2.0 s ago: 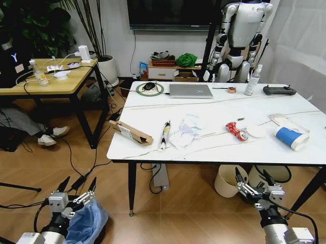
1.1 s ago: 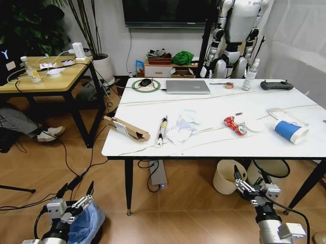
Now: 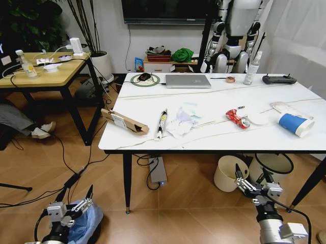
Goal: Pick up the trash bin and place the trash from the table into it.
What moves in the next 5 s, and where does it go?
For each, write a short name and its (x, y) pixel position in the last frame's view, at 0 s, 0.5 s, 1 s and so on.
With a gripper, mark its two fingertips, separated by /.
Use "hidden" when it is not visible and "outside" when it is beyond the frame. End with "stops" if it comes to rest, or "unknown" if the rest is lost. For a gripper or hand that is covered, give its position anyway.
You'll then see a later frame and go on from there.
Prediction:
trash bin with blue liner: (76, 224) (75, 223) (74, 222) (72, 220) (71, 219) (69, 218) (67, 216) (65, 215) (63, 214) (62, 214) (59, 213)
flattened cardboard box: (125, 122) (124, 118) (123, 115) (122, 111) (121, 106) (120, 101) (119, 97) (118, 92) (117, 87) (116, 81) (114, 75)
black and white snack wrapper: (161, 125) (161, 121) (161, 117) (161, 113) (161, 109) (161, 104) (161, 100) (161, 95) (161, 90) (161, 85) (162, 79)
robot's left gripper: (68, 189)/(91, 187) (65, 192)/(89, 190) (64, 194)/(88, 191) (63, 194)/(87, 191) (62, 197)/(86, 194) (62, 199)/(86, 196) stops
robot's right gripper: (262, 169)/(239, 167) (259, 169)/(237, 167) (259, 169)/(236, 166) (257, 171)/(234, 169) (252, 176)/(230, 176) (252, 175)/(230, 174) (254, 175)/(231, 174) (254, 174)/(232, 173) stops

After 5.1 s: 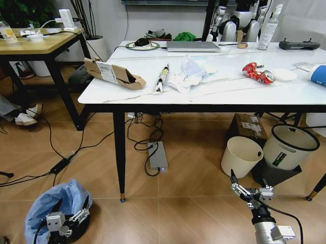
trash bin with blue liner: (59, 212) (57, 211) (57, 211) (57, 211) (57, 211) (57, 211) (58, 212) (66, 216) (90, 220) (114, 217) (136, 212)
robot's left gripper: (63, 200)/(87, 197) (51, 202)/(76, 199) outside/(23, 212) (19, 219)/(43, 211) (17, 224)/(41, 215) (23, 224)/(42, 215) (29, 222)/(36, 219) (34, 220)/(35, 220) (75, 218)/(75, 218) (94, 203)/(94, 203) (111, 199)/(111, 199)
robot's right gripper: (256, 173)/(234, 172) (253, 171)/(231, 170) (247, 171)/(227, 168) (249, 174)/(228, 171) (248, 174)/(227, 171) (249, 175)/(228, 172) (250, 175)/(229, 172) (250, 174)/(229, 171) (248, 171)/(227, 169) (249, 173)/(227, 171) (255, 175)/(232, 173)

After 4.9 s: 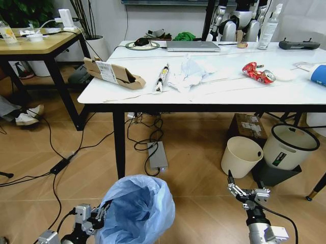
trash bin with blue liner: (135, 212) (138, 212) (137, 211) (139, 211) (140, 212) (140, 212) (139, 212) (139, 212) (141, 212) (143, 212) (146, 213)
flattened cardboard box: (114, 74) (116, 80) (117, 86) (118, 92) (119, 97) (120, 102) (121, 106) (122, 111) (123, 115) (124, 118) (125, 122)
black and white snack wrapper: (161, 78) (161, 84) (161, 89) (161, 96) (161, 100) (161, 105) (161, 109) (161, 113) (161, 117) (161, 121) (161, 124)
robot's left gripper: (111, 199)/(111, 199) (114, 199)/(114, 199) (112, 197)/(113, 197) (114, 198)/(115, 198) (115, 200)/(115, 200) (115, 200)/(115, 200) (113, 201)/(113, 201) (114, 200)/(114, 200) (115, 200)/(115, 200) (117, 201)/(117, 201) (119, 200)/(120, 200)
robot's right gripper: (254, 175)/(231, 173) (256, 174)/(233, 171) (257, 172)/(233, 170) (258, 172)/(234, 170) (256, 171)/(232, 169) (255, 172)/(231, 170) (255, 171)/(230, 171) stops

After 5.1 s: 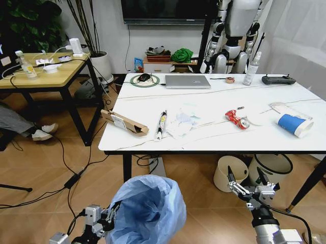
trash bin with blue liner: (146, 213) (147, 214) (146, 213) (134, 216) (118, 211) (106, 209) (106, 208) (106, 207) (106, 206) (108, 206) (116, 210)
flattened cardboard box: (125, 123) (125, 127) (126, 130) (126, 130) (126, 130) (126, 130) (126, 130) (126, 130) (126, 129) (125, 126) (106, 159)
black and white snack wrapper: (161, 125) (161, 129) (161, 132) stops
robot's left gripper: (120, 200)/(121, 200) (121, 201)/(121, 201) (120, 200)/(120, 200) (108, 202)/(108, 202) (91, 203)/(91, 203) (79, 202)/(79, 202) (77, 201)/(77, 201) (78, 200)/(78, 200) (77, 199)/(78, 199) (83, 201)/(83, 201) (87, 203)/(87, 203)
robot's right gripper: (256, 169)/(231, 169) (256, 169)/(231, 168) (256, 168)/(231, 168) (250, 137)/(226, 143) (204, 125)/(185, 130) (163, 125)/(145, 133) (143, 126)/(126, 136) (135, 130)/(124, 137) (131, 134)/(129, 135) (137, 125)/(137, 125) (124, 166)/(124, 166)

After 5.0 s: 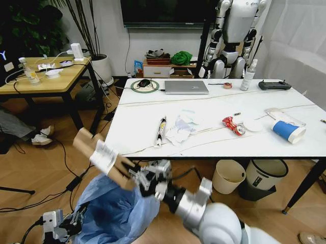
trash bin with blue liner: (116, 210) (113, 209) (112, 208) (111, 207) (109, 209) (118, 206) (128, 205) (127, 204) (117, 204) (115, 203) (116, 202)
flattened cardboard box: (106, 159) (103, 175) (98, 180) (96, 193) (104, 223) (112, 217) (121, 212) (119, 211) (109, 211) stops
robot's left gripper: (87, 203)/(87, 203) (84, 205)/(85, 205) (84, 209)/(85, 209) (84, 206)/(84, 206) (80, 210)/(81, 210) (90, 203)/(90, 203) (102, 198)/(102, 198) (101, 194)/(101, 194) (88, 194)/(88, 194) stops
robot's right gripper: (124, 166)/(124, 166) (124, 184)/(124, 184) (117, 188)/(117, 188) (117, 191)/(116, 193) (129, 175)/(116, 187) (179, 141)/(160, 147) (187, 137)/(169, 140) (162, 135)/(143, 140) (165, 139)/(147, 143) (158, 140)/(148, 143) (154, 142)/(153, 142)

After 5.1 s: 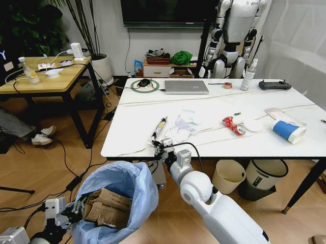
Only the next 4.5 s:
trash bin with blue liner: (116, 202) (117, 201) (117, 200) (116, 200) (115, 196) (112, 193) (111, 193) (111, 193) (112, 194) (116, 195)
flattened cardboard box: (108, 208) (109, 207) (110, 206) (109, 205) (108, 201) (105, 198) (104, 197) (104, 198) (105, 198) (109, 199)
black and white snack wrapper: (158, 130) (161, 131) (165, 129) (150, 125) (117, 146) (106, 163) (109, 171) (112, 181) (115, 191) (119, 196)
robot's left gripper: (88, 192)/(88, 192) (89, 191)/(89, 191) (90, 191)/(90, 191) (89, 190)/(89, 190) (87, 187)/(87, 187) (83, 186)/(83, 186) (81, 185)/(81, 185) (80, 184)/(80, 184) (81, 185)/(81, 185) (91, 188)/(91, 188)
robot's right gripper: (154, 142)/(154, 142) (160, 143)/(160, 143) (165, 142)/(165, 142) (153, 137)/(153, 137) (116, 171)/(116, 171) (117, 182)/(117, 182) (117, 185)/(117, 185) (117, 188)/(116, 189) (126, 171)/(113, 184) (180, 127)/(161, 133)

